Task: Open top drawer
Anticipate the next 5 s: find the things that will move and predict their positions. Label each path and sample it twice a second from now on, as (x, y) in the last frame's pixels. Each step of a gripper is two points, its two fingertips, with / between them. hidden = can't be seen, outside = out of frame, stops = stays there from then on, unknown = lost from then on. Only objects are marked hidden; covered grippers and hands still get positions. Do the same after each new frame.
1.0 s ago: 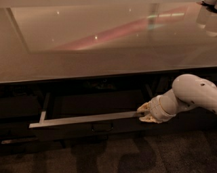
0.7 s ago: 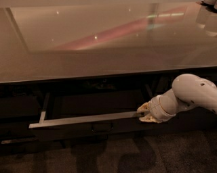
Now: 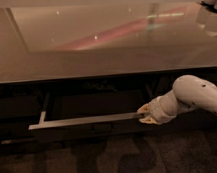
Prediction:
robot gripper: (137, 113)/(139, 120) (137, 114)/(140, 122) (137, 116)/(139, 122) (138, 116)/(140, 120) (140, 112)/(141, 115) (141, 109)/(142, 112) (144, 102)/(145, 105) (144, 104)/(146, 108) (144, 106)/(145, 109) (143, 108)/(144, 111) (142, 111)/(144, 114)

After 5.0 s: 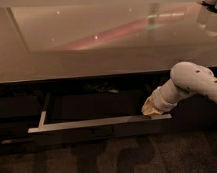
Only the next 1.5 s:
robot gripper: (142, 111)/(144, 114) (142, 111)/(144, 114) (142, 111)/(144, 114) (141, 104)/(144, 117)

